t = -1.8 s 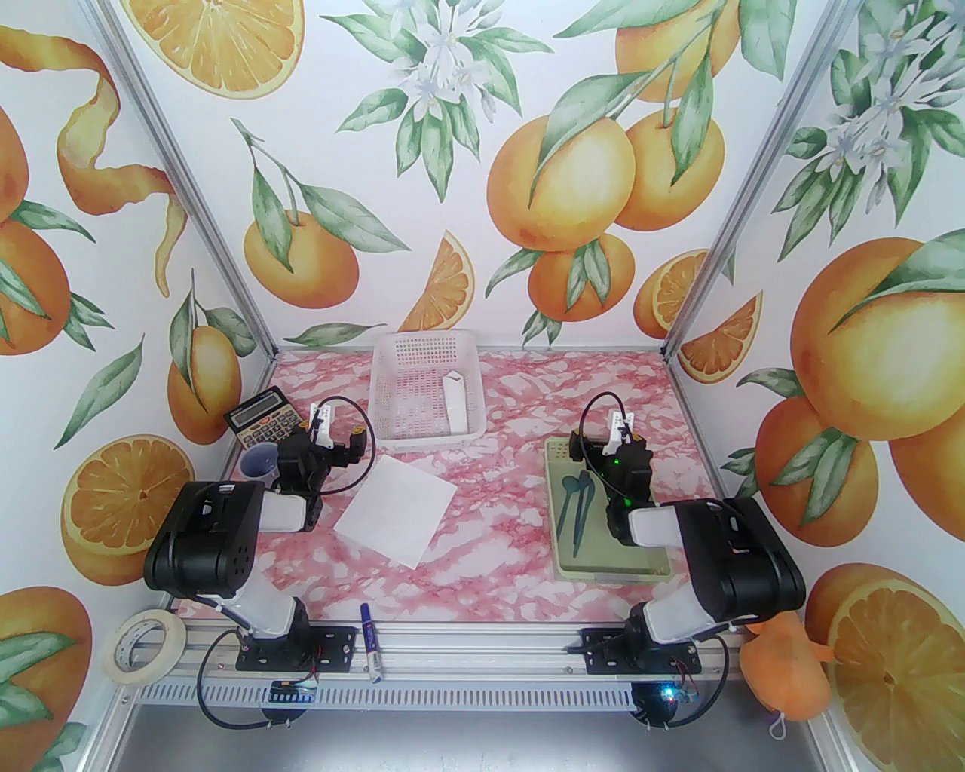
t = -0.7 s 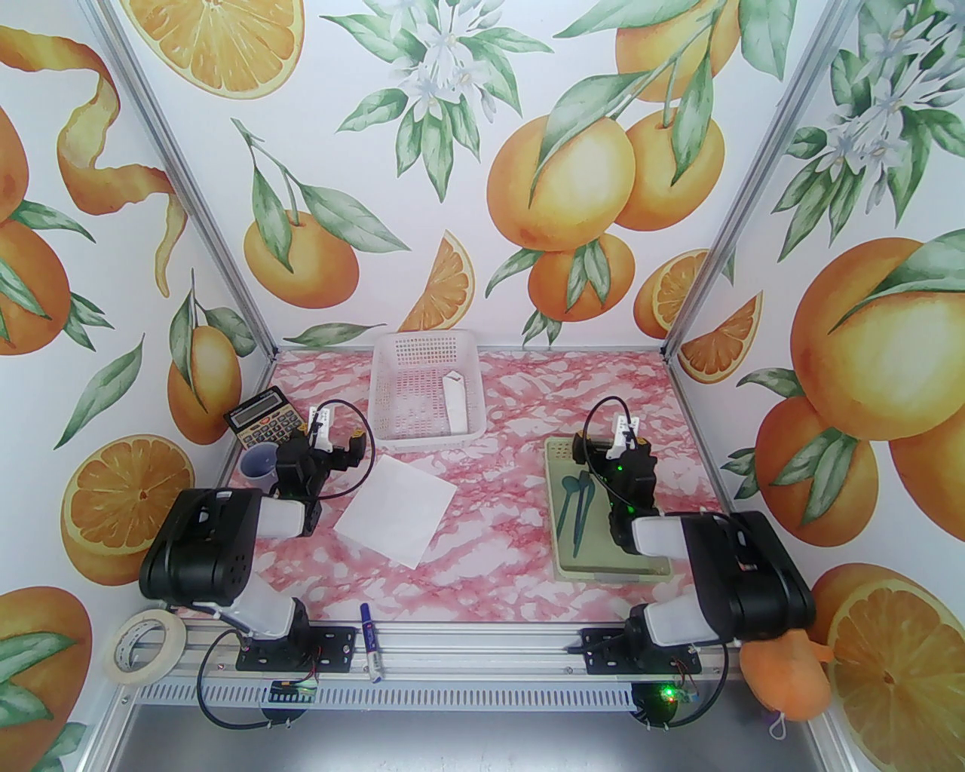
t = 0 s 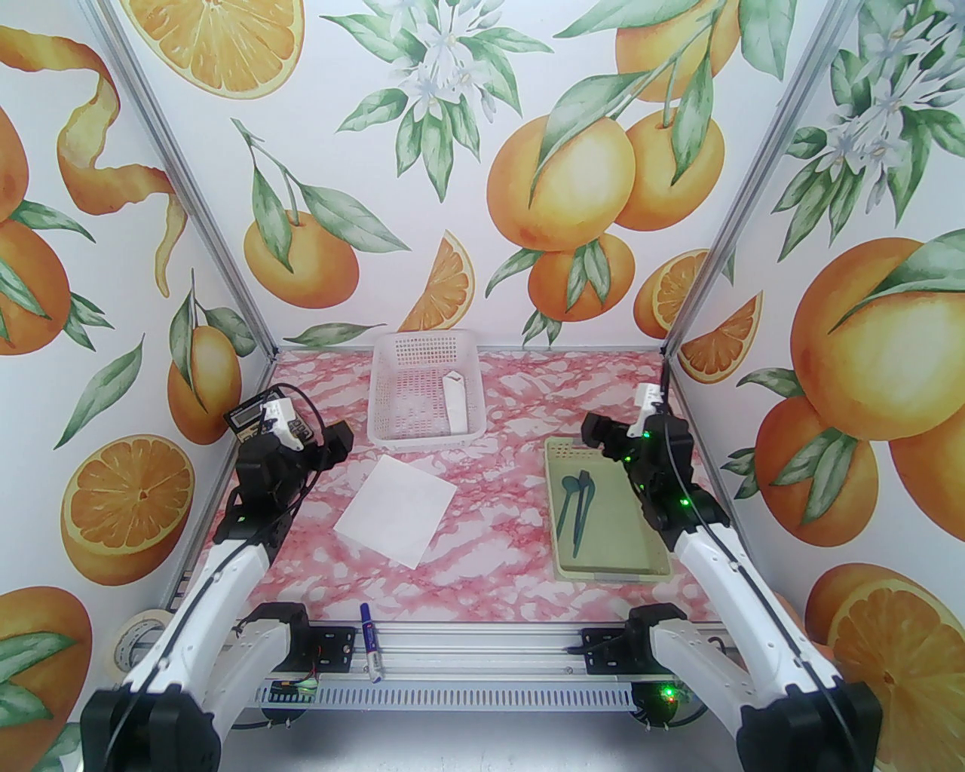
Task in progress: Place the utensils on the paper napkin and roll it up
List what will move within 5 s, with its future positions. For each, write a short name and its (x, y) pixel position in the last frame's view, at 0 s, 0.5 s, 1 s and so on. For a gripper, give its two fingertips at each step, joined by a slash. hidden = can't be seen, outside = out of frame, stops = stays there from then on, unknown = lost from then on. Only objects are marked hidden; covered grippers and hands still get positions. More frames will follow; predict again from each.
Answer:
white paper napkin: (395, 511) (395, 511) (395, 511) (399, 511) (407, 513) (435, 523) (470, 527) (482, 528) stops
light green plastic basket: (606, 508) (606, 508) (606, 508) (606, 508) (607, 506) (612, 492) (614, 473) (613, 465) stops
dark green knife: (584, 517) (584, 517) (584, 517) (584, 517) (584, 515) (590, 501) (592, 482) (590, 474) stops
dark teal fork: (581, 505) (581, 505) (581, 505) (581, 505) (581, 503) (586, 491) (589, 472) (587, 464) stops
dark green spoon: (565, 504) (565, 504) (565, 504) (565, 504) (566, 501) (572, 488) (577, 469) (575, 460) stops
left gripper: (271, 428)/(339, 430) (319, 476)/(358, 481) (353, 492)/(371, 499) (361, 496)/(373, 502) (373, 501)/(380, 506) (401, 510)/(407, 515) (438, 512)/(442, 518) (451, 509)/(456, 521) (438, 490)/(457, 509) (392, 465)/(429, 480) (358, 453)/(405, 464)
right gripper: (593, 425)/(657, 428) (547, 455)/(594, 454) (534, 476)/(562, 475) (538, 476)/(557, 476) (542, 474)/(552, 474) (547, 462)/(557, 462) (552, 444)/(561, 444) (548, 437)/(561, 437) (559, 429)/(580, 430) (579, 443)/(600, 445) (589, 460)/(608, 463)

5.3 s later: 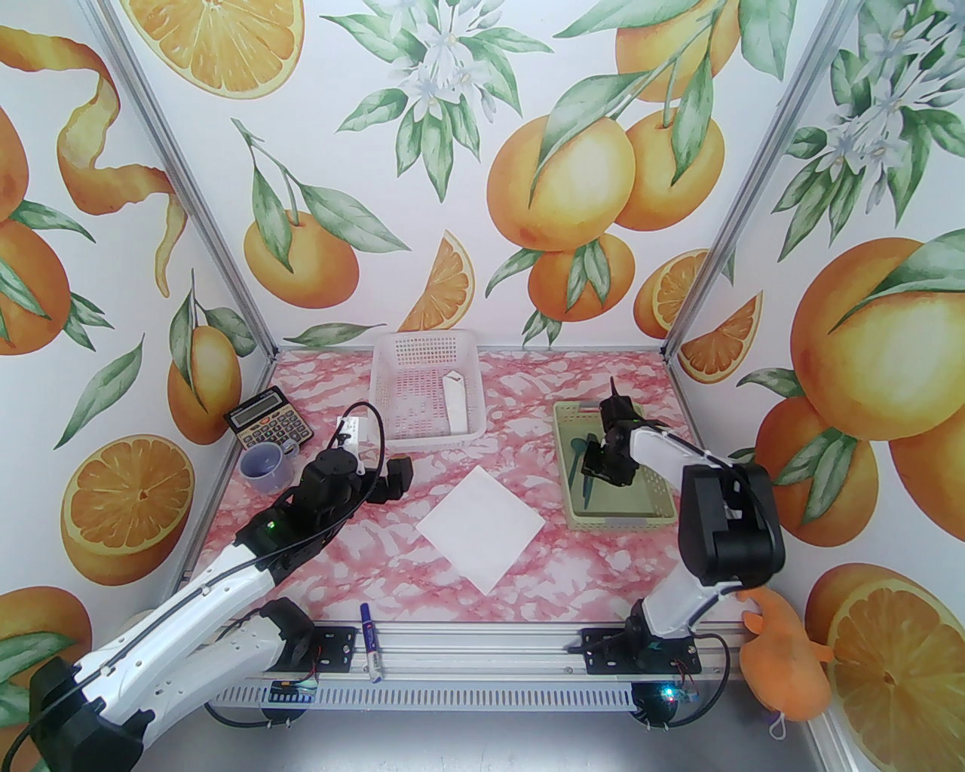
dark green knife: (590, 473) (593, 471) (594, 470) (595, 469) (594, 453) (584, 446) (564, 452) (538, 475) (511, 495) (493, 507) (487, 517)
left gripper: (356, 457)/(404, 467) (358, 458)/(405, 469) (355, 458)/(402, 469) (352, 457)/(399, 468) (350, 456)/(398, 466) (347, 454)/(396, 465) (343, 451)/(393, 462) (335, 447)/(390, 461) (332, 445)/(400, 481) (349, 447)/(410, 497) (351, 452)/(409, 497)
right gripper: (585, 464)/(603, 467) (585, 464)/(602, 467) (590, 466)/(599, 467) (591, 465)/(600, 466) (590, 449)/(599, 450) (580, 441)/(589, 443) (559, 449)/(569, 449) (533, 472)/(542, 472) (506, 492)/(515, 492) (489, 504)/(498, 504) (482, 514)/(491, 514)

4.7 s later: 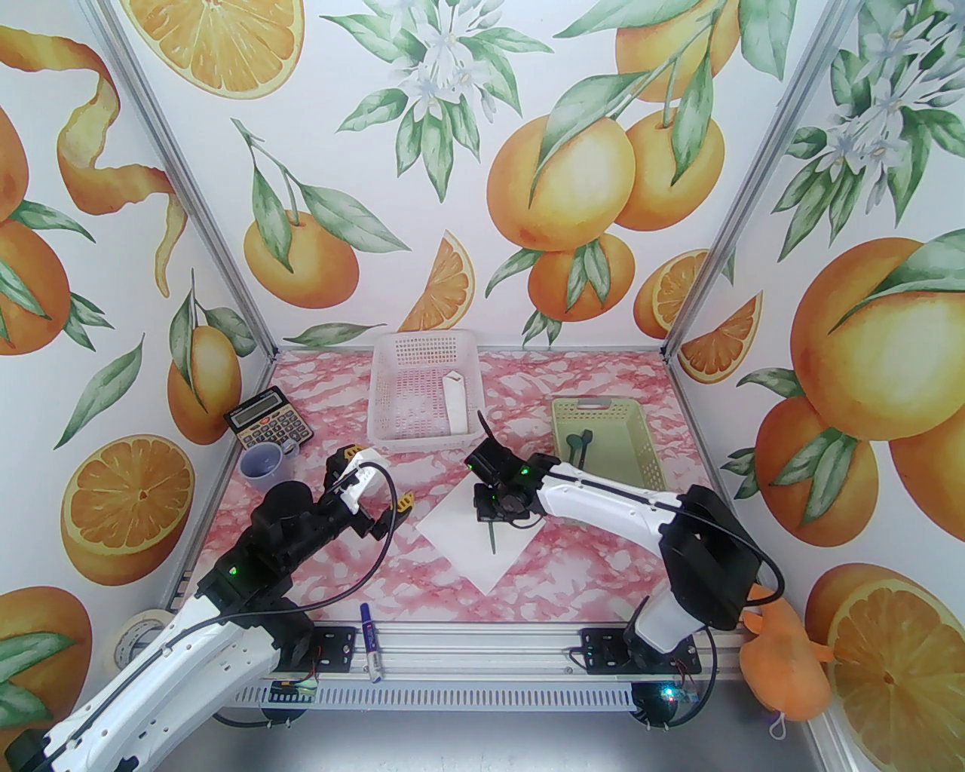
left gripper: (354, 448)/(412, 499) (348, 455)/(407, 496) (347, 455)/(406, 496) (346, 454)/(406, 495) (359, 449)/(413, 500) (377, 450)/(421, 509) (392, 457)/(425, 517) (402, 462)/(429, 523) stops
right gripper: (484, 508)/(493, 508) (481, 517)/(490, 517) (477, 516)/(487, 516) (472, 516)/(487, 516) (470, 511)/(488, 511) (498, 491)/(518, 492) (547, 463)/(566, 465) (577, 446)/(596, 449) (577, 447)/(594, 450) stops

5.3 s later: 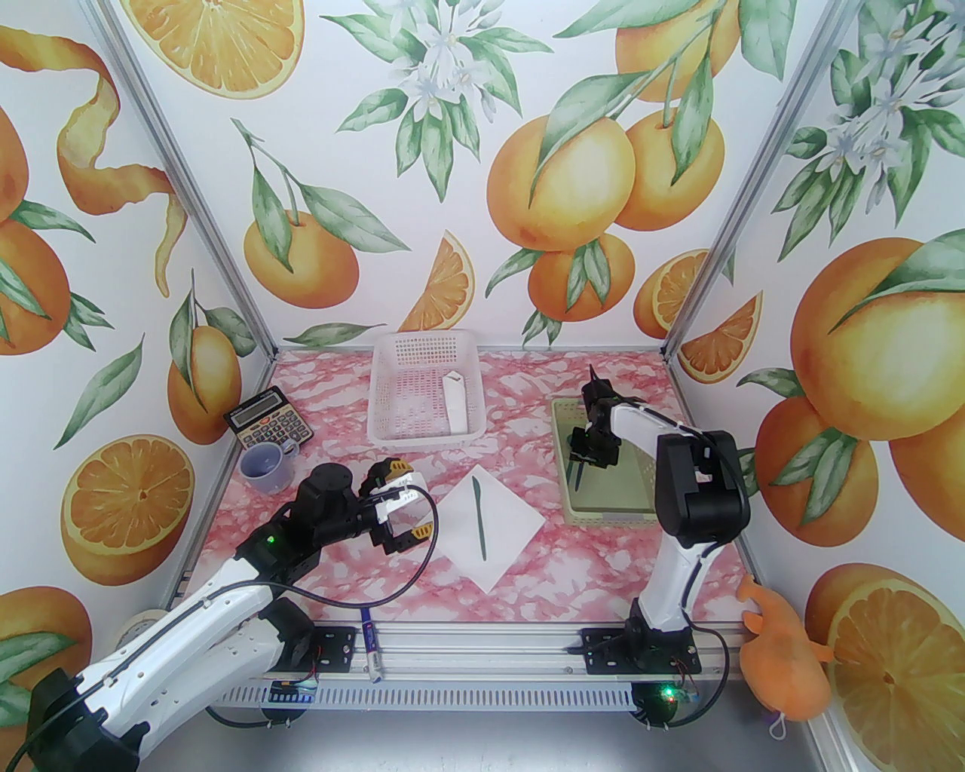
dark teal fork: (582, 458) (585, 458) (585, 458) (586, 456) (591, 447) (589, 443) (565, 450) (535, 469) (512, 493) (498, 504) (490, 512)
right gripper: (576, 452)/(590, 454) (581, 452)/(590, 454) (581, 452)/(590, 454) (583, 449)/(591, 451) (587, 442)/(596, 444) (584, 438)/(593, 439) (561, 446)/(570, 446) (531, 466)/(540, 466) (507, 488)/(516, 488) (493, 499)/(503, 499) (485, 508)/(494, 508)

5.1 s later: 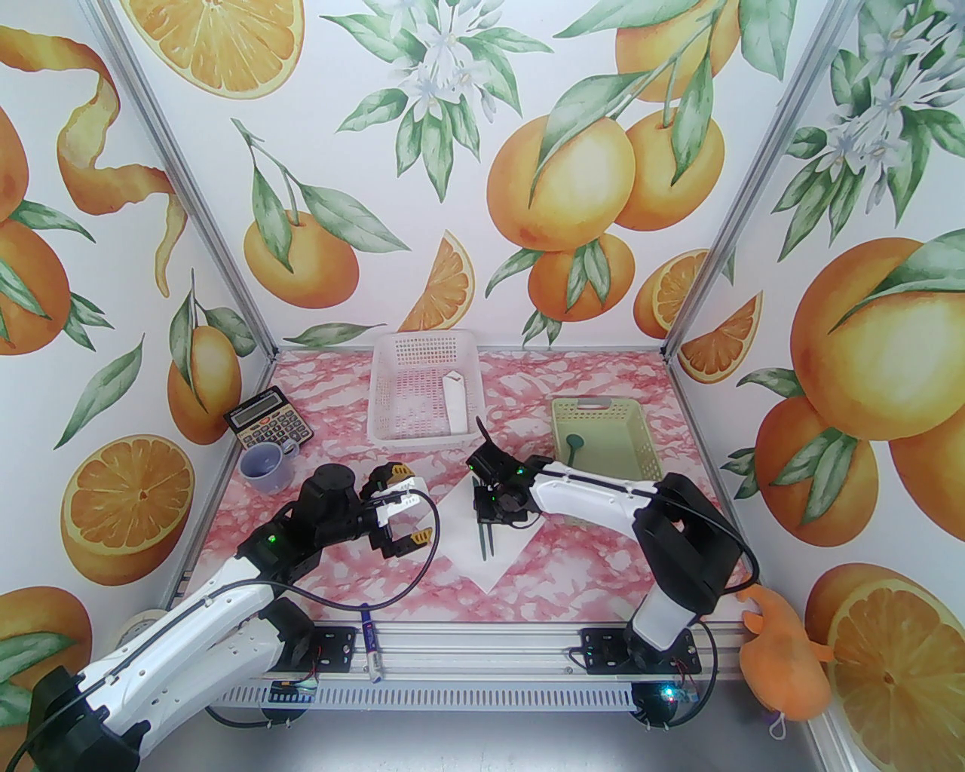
right gripper: (484, 510)/(493, 510) (483, 511)/(492, 511) (482, 512)/(491, 512) (480, 513)/(491, 513) (478, 512)/(493, 512) (486, 497)/(505, 499) (517, 470)/(537, 474) (551, 452)/(570, 457) (571, 447)/(590, 453) stops

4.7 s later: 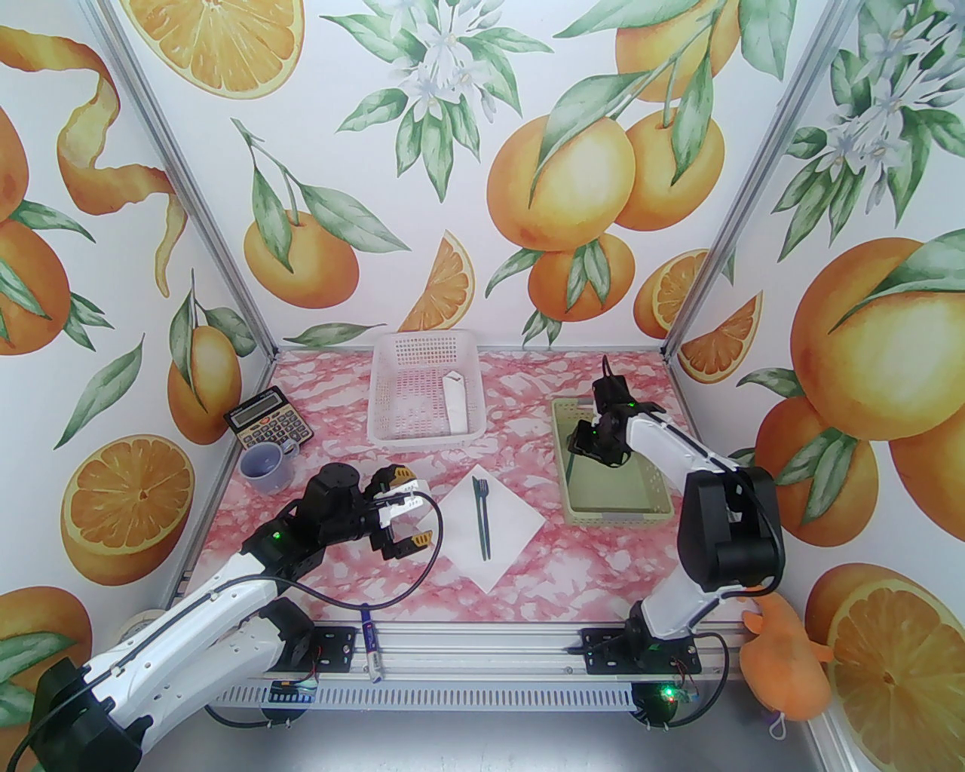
dark green spoon: (571, 458) (571, 458) (571, 458) (572, 459) (573, 461) (574, 463) (577, 460) (580, 454) (579, 449) (551, 462) (520, 480)
right gripper: (571, 443)/(590, 449) (567, 445)/(584, 451) (567, 449)/(582, 454) (568, 451)/(582, 455) (570, 451)/(581, 453) (571, 451)/(581, 452) (574, 448)/(583, 450) (577, 441)/(586, 443) (576, 436)/(585, 438) (547, 454)/(556, 454) (516, 473)/(525, 473)

